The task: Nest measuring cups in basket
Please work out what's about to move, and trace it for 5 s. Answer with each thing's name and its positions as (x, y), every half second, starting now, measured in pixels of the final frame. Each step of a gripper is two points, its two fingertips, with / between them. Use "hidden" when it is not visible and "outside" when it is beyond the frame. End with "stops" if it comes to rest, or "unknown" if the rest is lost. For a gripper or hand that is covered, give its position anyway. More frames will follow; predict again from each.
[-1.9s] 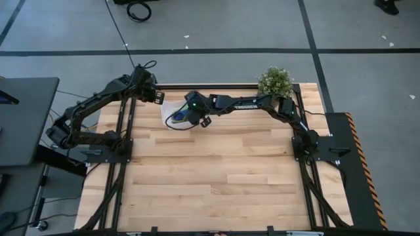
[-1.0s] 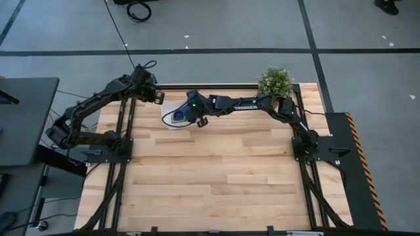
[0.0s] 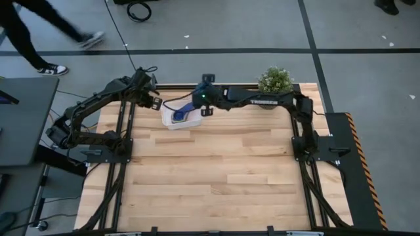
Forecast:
white plastic basket: (181, 114) (181, 114) (181, 114) (180, 114) (175, 113) (163, 111) (156, 109) (151, 106) stops
blue measuring cup: (183, 112) (183, 112) (183, 112) (183, 112) (177, 112) (165, 110) (159, 108) (157, 105) stops
stack of multicolored measuring cups: (182, 115) (182, 115) (182, 115) (181, 115) (176, 114) (163, 112) (157, 110) (155, 107) stops
robot's left gripper: (153, 104)/(153, 104) (144, 127)/(144, 127) (145, 129)/(146, 129) (144, 129)/(144, 129) (143, 129)/(144, 129) (143, 129)/(144, 129) (143, 128)/(144, 129) (143, 128)/(144, 128) (143, 127)/(143, 127) (152, 115)/(152, 115) (139, 96)/(139, 96)
robot's right gripper: (199, 94)/(199, 88) (207, 105)/(207, 105) (207, 116)/(207, 116) (205, 115)/(205, 115) (194, 116)/(194, 116) (177, 117)/(177, 117) (171, 113)/(171, 113) (170, 102)/(170, 102) (172, 95)/(172, 95) (184, 75)/(184, 75) (205, 68)/(206, 67)

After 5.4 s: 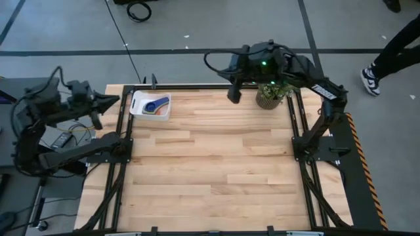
robot's left gripper: (122, 96)/(122, 97) (97, 98)/(97, 98) (76, 111)/(76, 112) (75, 116)/(75, 116) (68, 123)/(69, 123) (60, 131)/(60, 131) (93, 118)/(94, 119) (133, 104)/(133, 105) (154, 111)/(154, 111) (159, 115)/(159, 115) (159, 115)/(159, 116)
robot's right gripper: (218, 73)/(219, 72) (254, 74)/(255, 73) (291, 75)/(291, 74) (311, 87)/(311, 86) (314, 96)/(315, 95) (301, 101)/(302, 100) (275, 109)/(276, 108) (265, 117)/(266, 116) (262, 120)/(262, 119) stops

